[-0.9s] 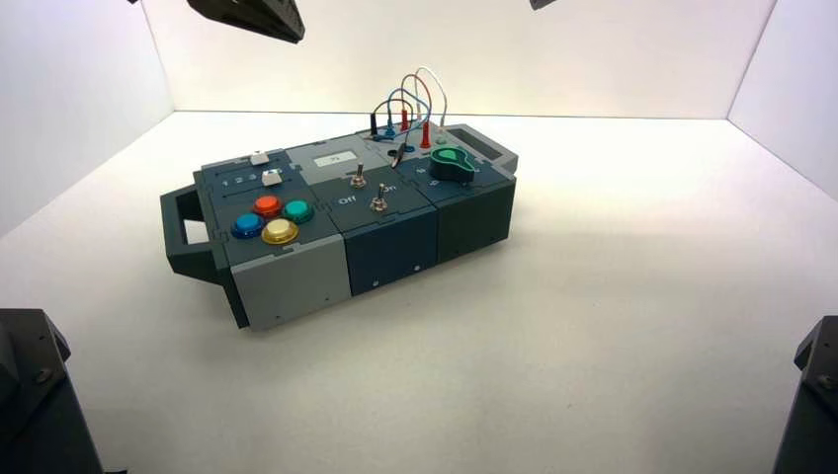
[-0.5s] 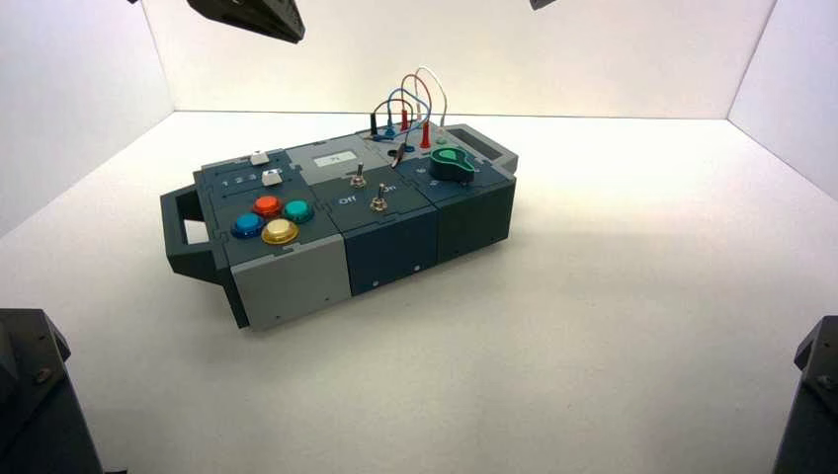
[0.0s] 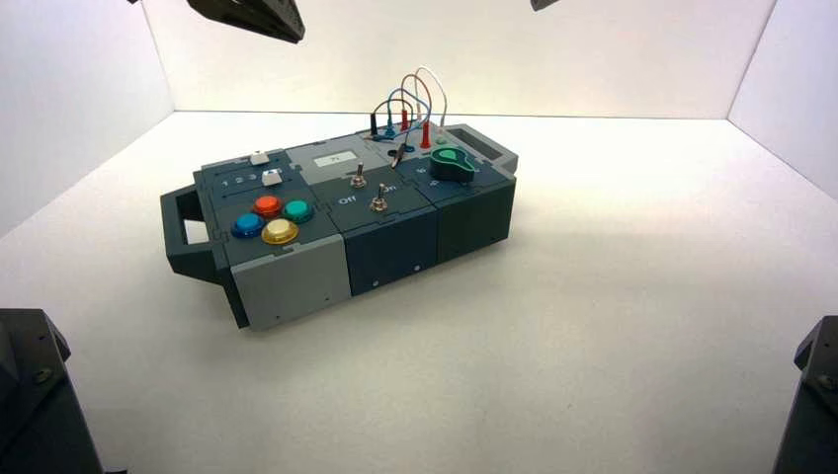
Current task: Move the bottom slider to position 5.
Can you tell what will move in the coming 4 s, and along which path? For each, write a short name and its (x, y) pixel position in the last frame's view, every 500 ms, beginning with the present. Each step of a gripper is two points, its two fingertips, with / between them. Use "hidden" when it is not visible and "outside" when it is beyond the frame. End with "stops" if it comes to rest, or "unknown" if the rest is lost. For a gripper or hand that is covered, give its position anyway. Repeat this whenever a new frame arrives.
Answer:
robot's left gripper: (290, 31)/(294, 29) (270, 84)/(274, 82) (252, 112)/(252, 112) (251, 135)/(251, 135) (256, 176)/(257, 176) (254, 179)/(254, 179) (266, 174)/(266, 174) (281, 168)/(281, 168) (280, 135)/(280, 135)
robot's right gripper: (554, 8)/(554, 8) outside (552, 1)/(552, 1) outside outside outside outside outside outside

